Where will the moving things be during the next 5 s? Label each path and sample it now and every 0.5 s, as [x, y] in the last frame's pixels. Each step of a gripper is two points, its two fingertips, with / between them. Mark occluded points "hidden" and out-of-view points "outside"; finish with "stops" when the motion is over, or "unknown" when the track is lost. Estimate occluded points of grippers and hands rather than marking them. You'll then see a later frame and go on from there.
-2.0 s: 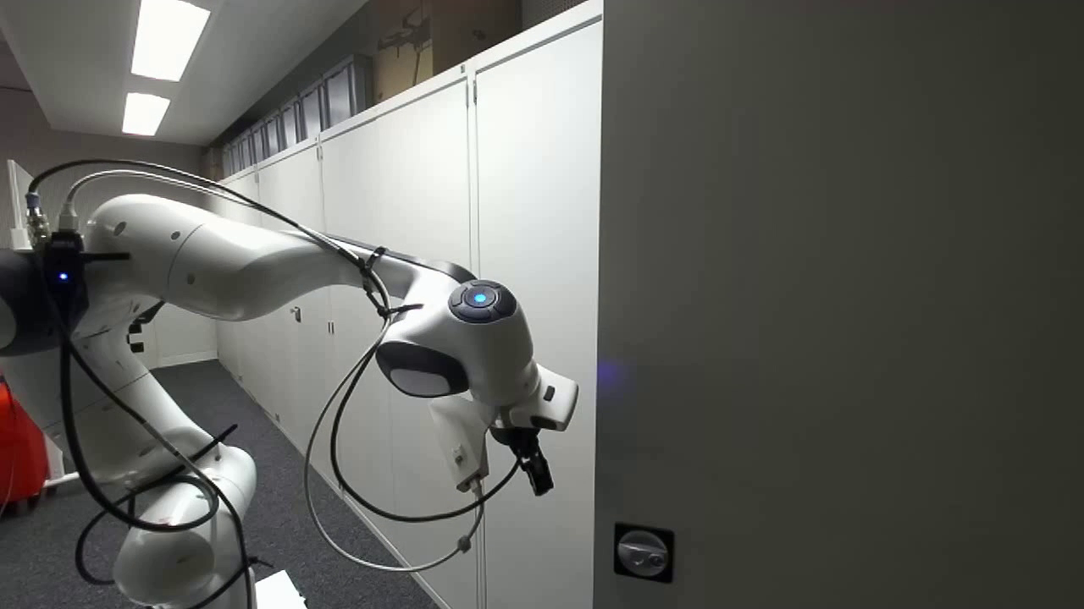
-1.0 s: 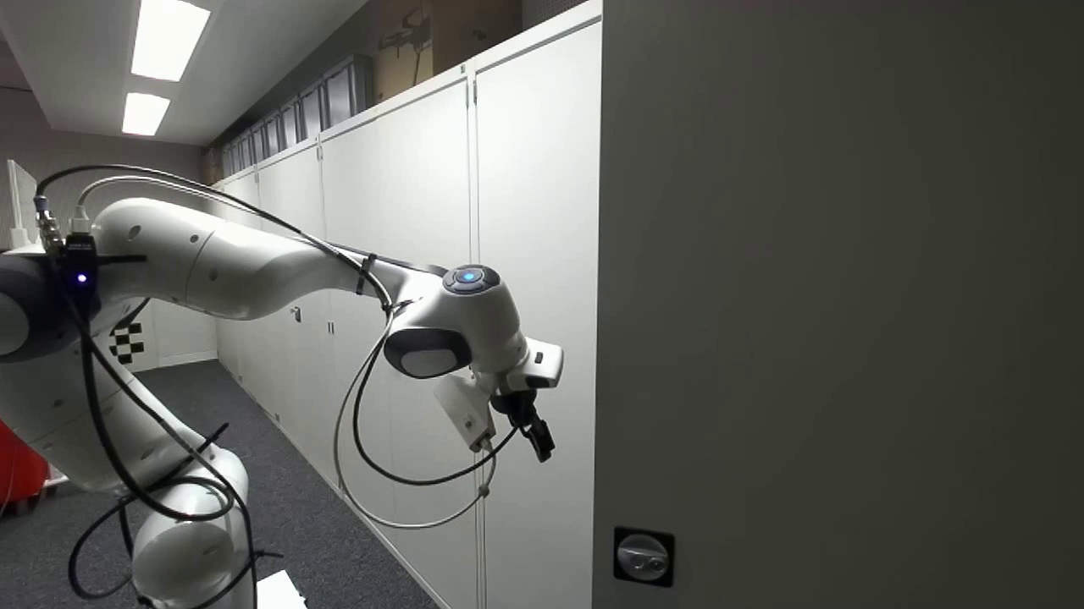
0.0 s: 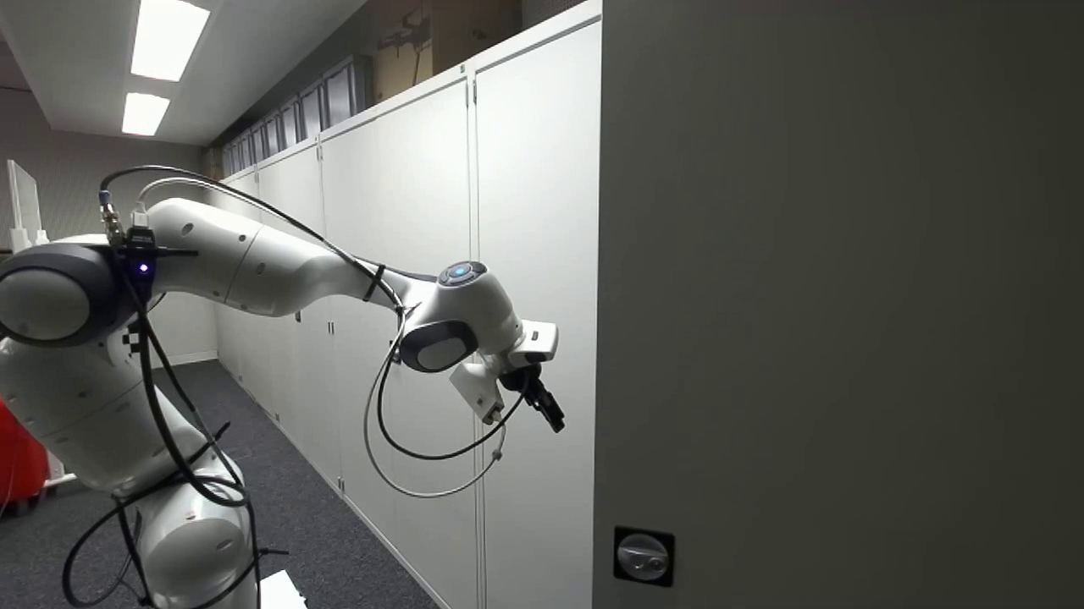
gripper: [561, 428]/[535, 404] [569, 418]/[547, 397] [577, 416]/[557, 396] [585, 414]/[569, 395] [593, 401]/[579, 382] [600, 389]/[589, 371] [608, 381]/[598, 364] [617, 376]/[609, 358] [626, 377]/[620, 360] [633, 379]/[629, 363] [642, 380]/[640, 365]

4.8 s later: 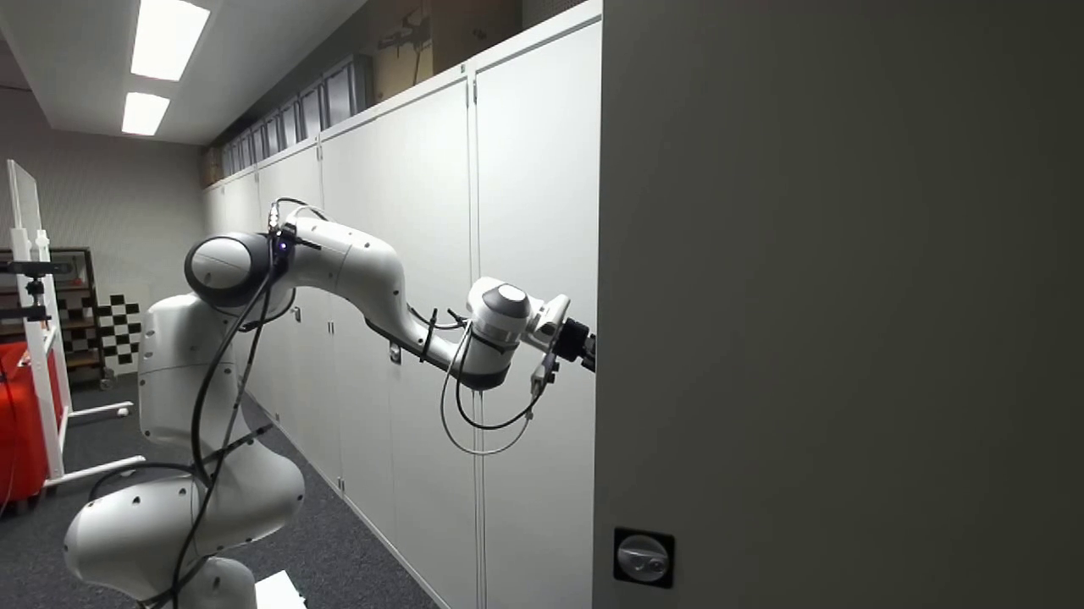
gripper: [638, 379]/[636, 364] [647, 381]/[646, 367] [649, 380]/[652, 367] [642, 378]/[650, 364] [637, 379]/[650, 366] [640, 384]/[655, 371] [643, 389]/[661, 377] [645, 394]/[666, 383] [660, 397]/[672, 392] [666, 403]/[667, 403] [665, 406]/[665, 406]

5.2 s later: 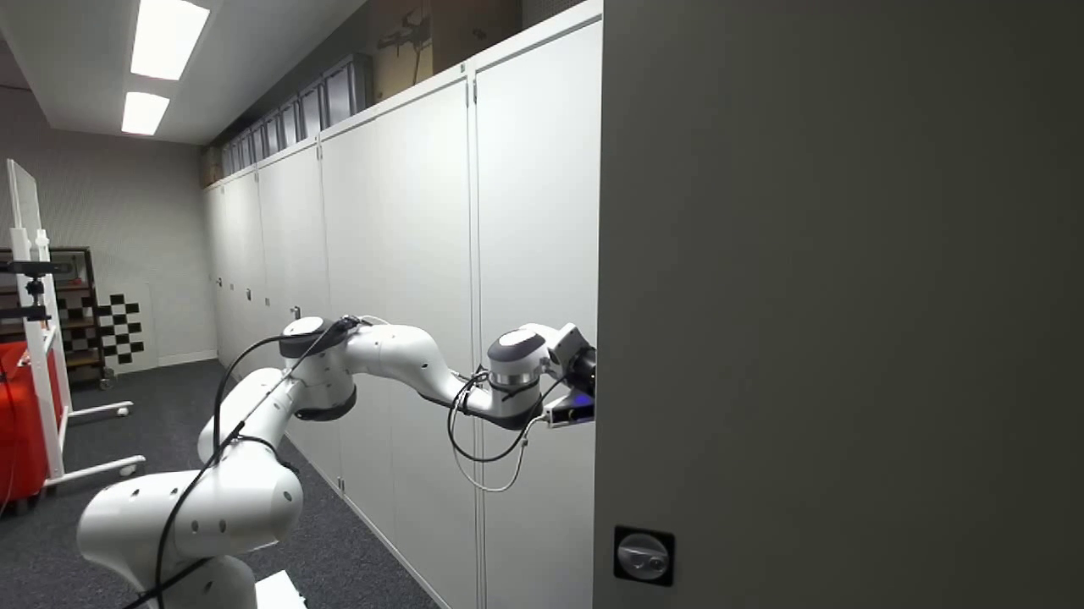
gripper: [665, 407]/[665, 407] [667, 409]/[667, 409] [672, 414]/[672, 414] [674, 417]/[675, 417] [673, 415]/[674, 415] [669, 420]/[670, 420] [668, 434]/[668, 434] [675, 446]/[676, 446] [692, 461]/[692, 461] [706, 479]/[707, 479] [730, 502]/[731, 501]

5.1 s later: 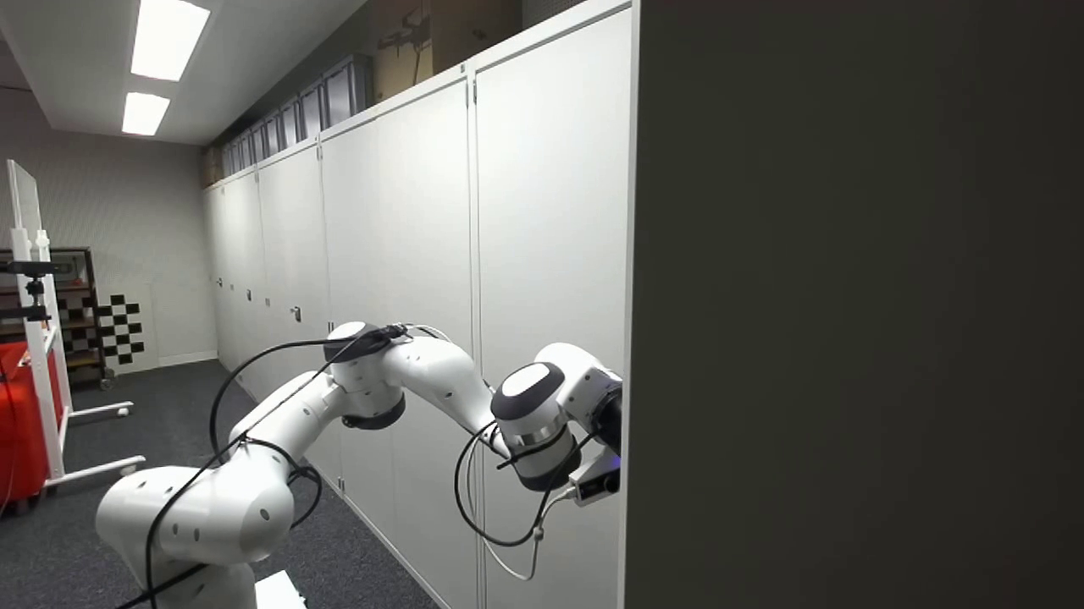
gripper: [734, 505]/[734, 505] [762, 527]/[763, 526] [771, 525]/[772, 524] [769, 527]/[769, 527] [763, 541]/[764, 540] [760, 553]/[761, 552] [760, 555]/[761, 554] [762, 548]/[762, 547] [762, 539]/[762, 538] [762, 534]/[762, 533] [772, 502]/[773, 501]

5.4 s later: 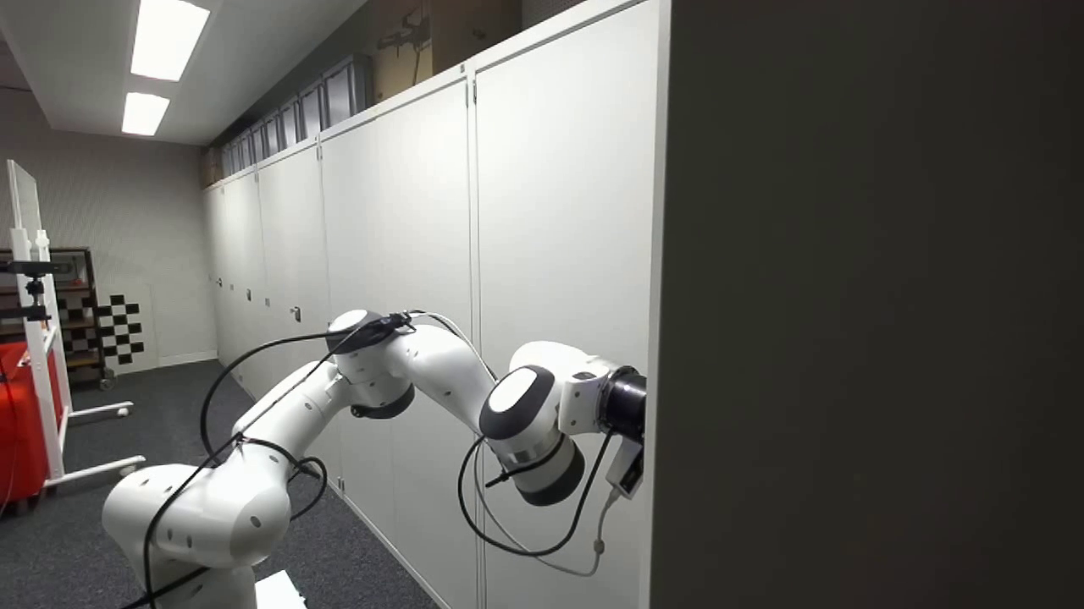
gripper: [780, 459]/[780, 458] [784, 438]/[784, 437] [776, 408]/[777, 408] [741, 393]/[741, 392] [705, 392]/[705, 392] [677, 410]/[677, 409] [650, 432]/[650, 425] [605, 420]/[601, 410] [565, 421]/[558, 409] [533, 419]/[525, 410] [504, 419]/[496, 413]

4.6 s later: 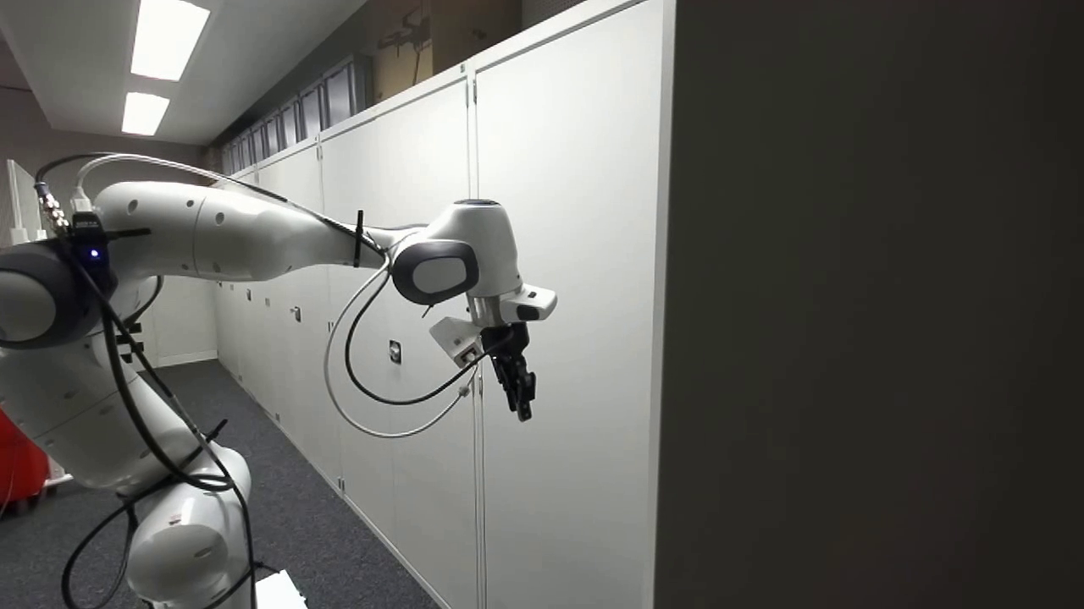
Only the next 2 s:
gripper: [527, 420]/[518, 411] [499, 418]/[493, 414] [480, 414]/[470, 409] [473, 411]/[444, 399] [471, 410]/[438, 396]

